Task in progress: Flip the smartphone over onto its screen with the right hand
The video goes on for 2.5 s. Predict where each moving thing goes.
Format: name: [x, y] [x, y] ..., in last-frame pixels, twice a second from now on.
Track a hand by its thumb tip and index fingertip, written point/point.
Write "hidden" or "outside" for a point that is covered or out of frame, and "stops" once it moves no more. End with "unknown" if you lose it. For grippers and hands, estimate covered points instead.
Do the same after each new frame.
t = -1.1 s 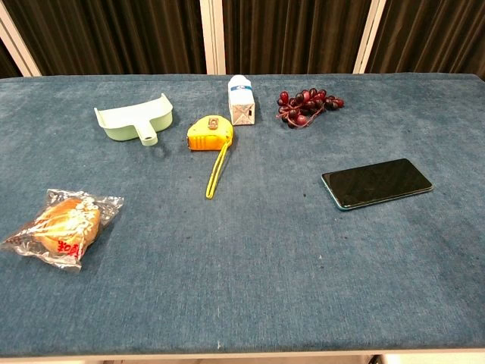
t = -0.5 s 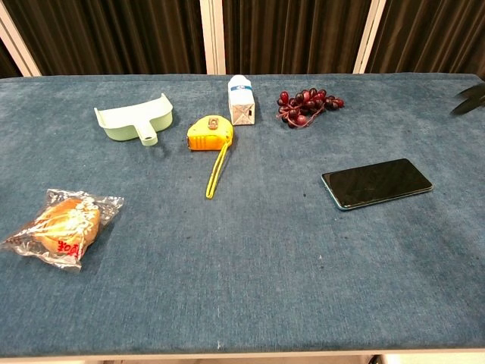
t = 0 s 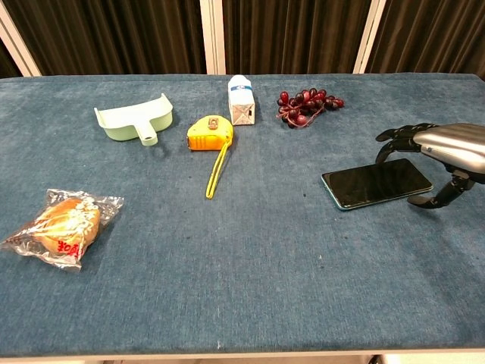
teal smartphone with black screen: [377, 184] [375, 181] [374, 180] [390, 177] [389, 176] [381, 180]
right hand: [409, 199]/[378, 163] [395, 199]/[367, 166] [391, 196]/[361, 167] [401, 183]/[376, 160] [396, 159]/[374, 139] [391, 139]/[365, 124]

